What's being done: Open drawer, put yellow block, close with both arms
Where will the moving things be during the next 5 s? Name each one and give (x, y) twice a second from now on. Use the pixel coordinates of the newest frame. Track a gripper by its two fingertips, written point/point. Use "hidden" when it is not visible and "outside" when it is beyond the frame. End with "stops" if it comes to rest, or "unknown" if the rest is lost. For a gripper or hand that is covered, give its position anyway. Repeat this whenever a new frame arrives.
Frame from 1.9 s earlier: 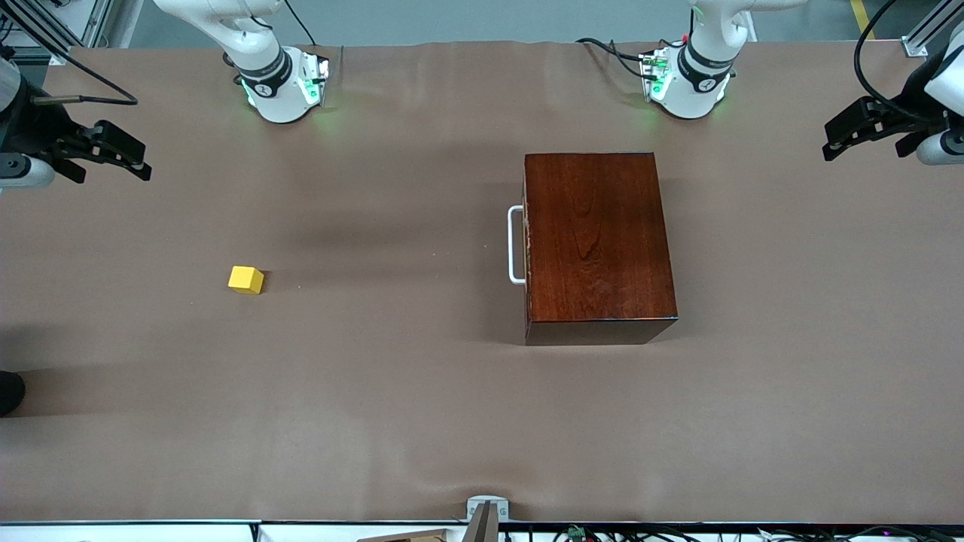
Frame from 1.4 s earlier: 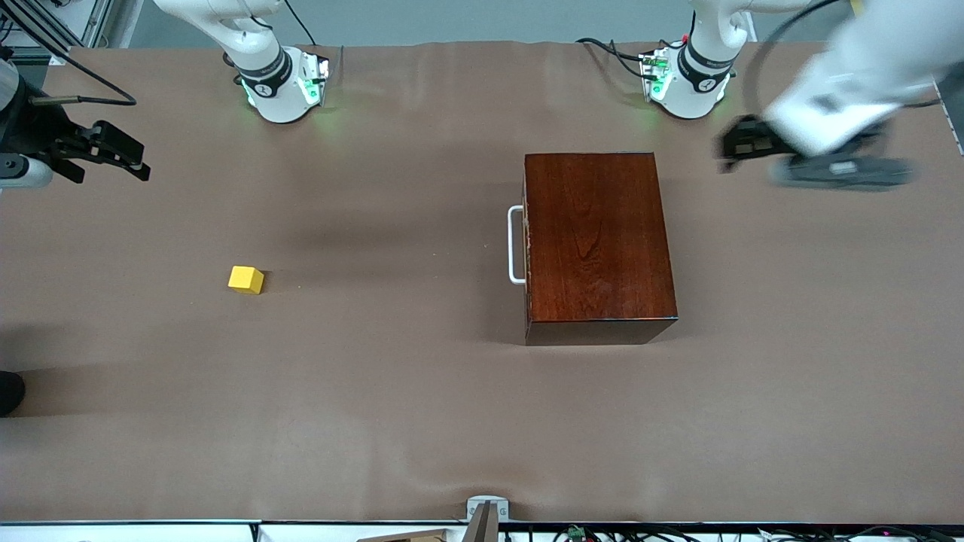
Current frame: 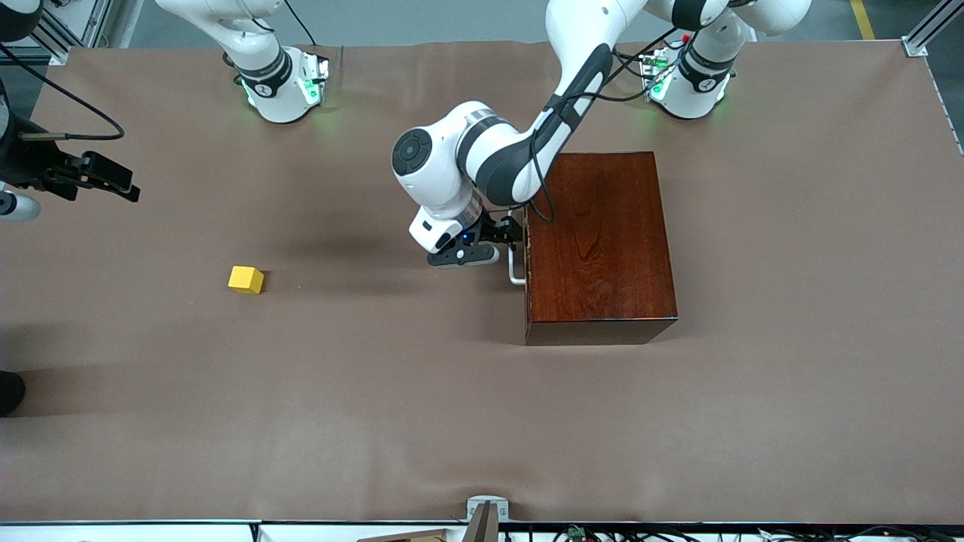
wooden drawer with white handle: (590, 244) (580, 244) (570, 244) (558, 244) (551, 244) (545, 244) (543, 244) stops
robot's left gripper: (472, 251)/(512, 246) (475, 254)/(514, 248) (455, 255)/(495, 246) (440, 257)/(480, 245) (433, 256)/(473, 245) (428, 256)/(468, 245) (426, 256)/(466, 245) (422, 256)/(462, 245) stops

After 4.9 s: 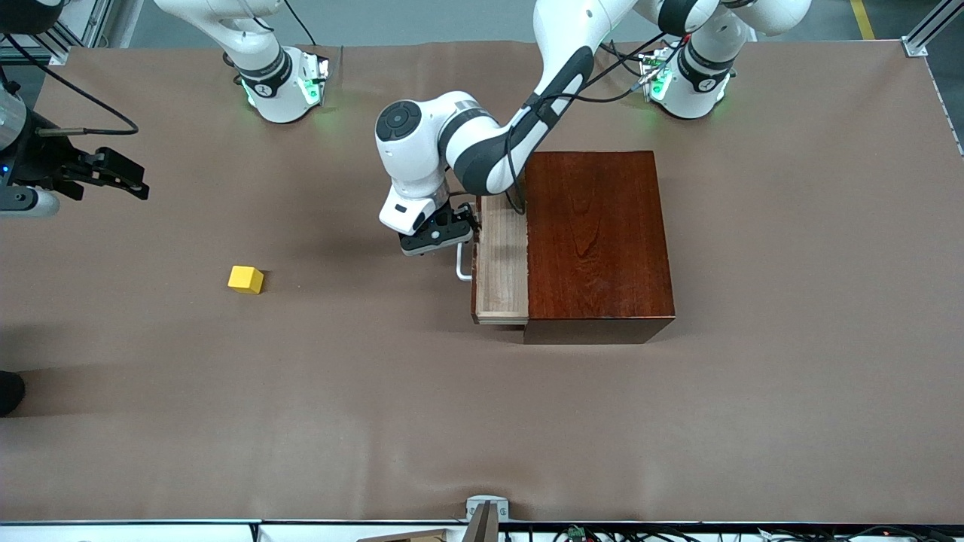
yellow block: (246, 280) (246, 280) (246, 280) (246, 280) (246, 280) (246, 280) (246, 280) (247, 276) (254, 258) (300, 240) (392, 216)
robot's left gripper: (422, 251)/(462, 239) (413, 230)/(454, 218) (418, 178)/(468, 163) (607, 172)/(669, 153) (752, 179)/(819, 170) (778, 189)/(837, 181) (789, 187)/(852, 184) (798, 187)/(862, 187) (807, 184)/(870, 183) stops
robot's right gripper: (84, 194)/(144, 194) (82, 194)/(142, 194) (85, 204)/(143, 206) (107, 239)/(161, 241) (150, 258)/(198, 260) (198, 276)/(238, 279) (215, 280)/(253, 283) (230, 281)/(252, 282) (239, 260)/(261, 262) (280, 242)/(304, 250) (381, 214)/(400, 233)

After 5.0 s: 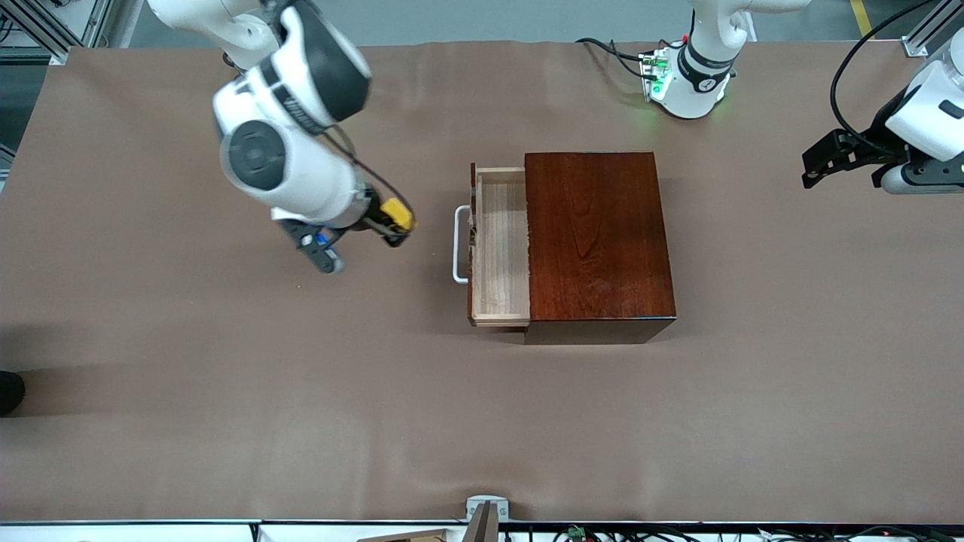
yellow block: (395, 215) (463, 224) (502, 215) (503, 225) stops
robot's left gripper: (808, 183)/(872, 182) (808, 183)/(872, 182) (808, 183)/(872, 182) (808, 183)/(872, 182) (808, 183)/(872, 182) (807, 183)/(872, 182) (767, 173)/(832, 178) (601, 181)/(659, 178) (479, 211)/(526, 190) (407, 238)/(442, 211) (399, 264)/(425, 238)
robot's right gripper: (383, 213)/(402, 233) (454, 215)/(466, 240) (494, 204)/(501, 229) (492, 215)/(497, 239) (494, 217)/(499, 241) (484, 209)/(491, 248) (460, 218)/(464, 265) (364, 242)/(379, 291) (258, 237)/(289, 280) (141, 208)/(192, 231) (78, 190)/(137, 191)

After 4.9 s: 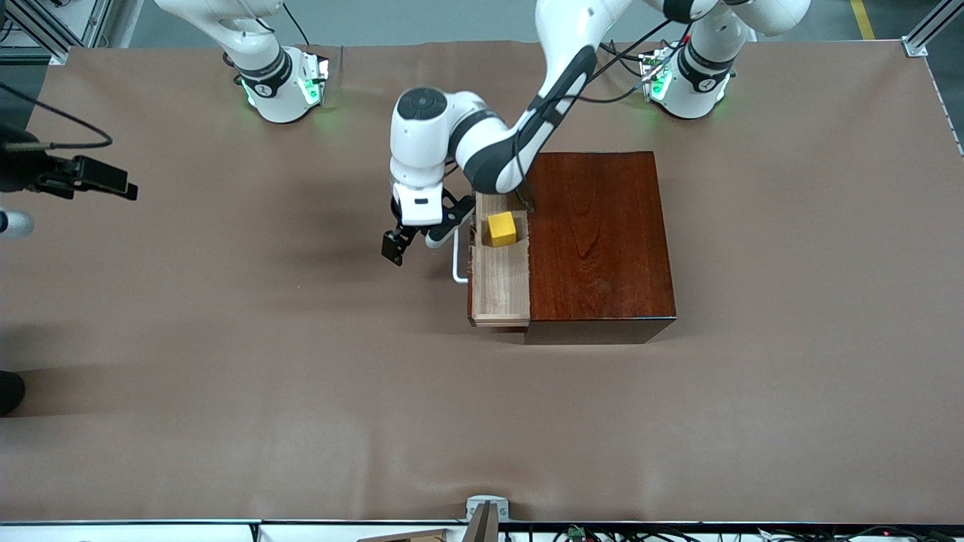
wooden drawer with white handle: (535, 244) (543, 244) (570, 244) (587, 244) stops
robot's left gripper: (397, 262)/(423, 236) (422, 267)/(445, 238) (469, 281)/(486, 246) (479, 281)/(495, 246) (488, 286)/(503, 250) (484, 284)/(499, 248) (447, 255)/(472, 219) (558, 260)/(596, 223) (699, 259)/(753, 232) (802, 199)/(867, 193) (792, 162)/(858, 160)
robot's right gripper: (76, 192)/(135, 193) (100, 172)/(159, 169) (72, 176)/(136, 171) (69, 184)/(134, 179) (64, 184)/(129, 179) (63, 186)/(129, 182) stops

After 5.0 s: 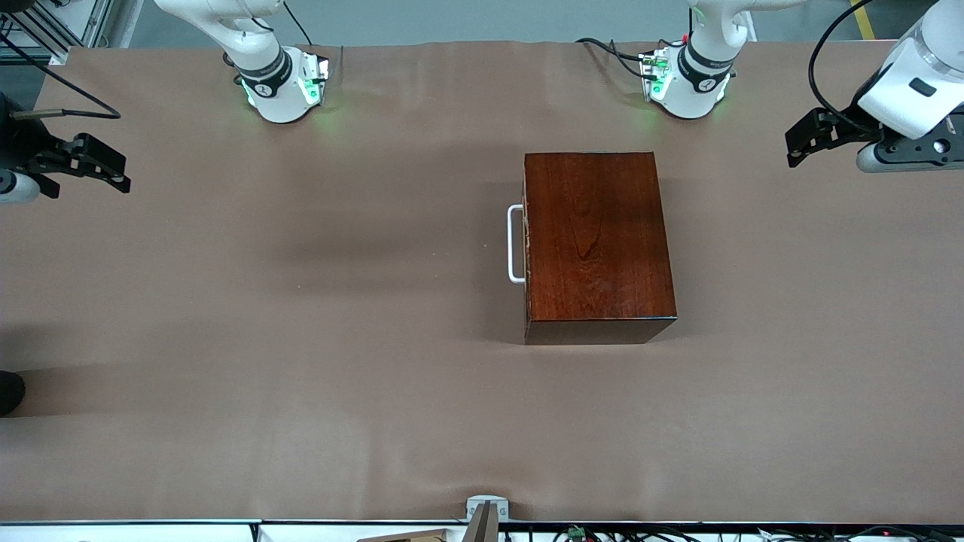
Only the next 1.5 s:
robot's left gripper: (793, 162)/(858, 160) (812, 159)/(878, 155) stops

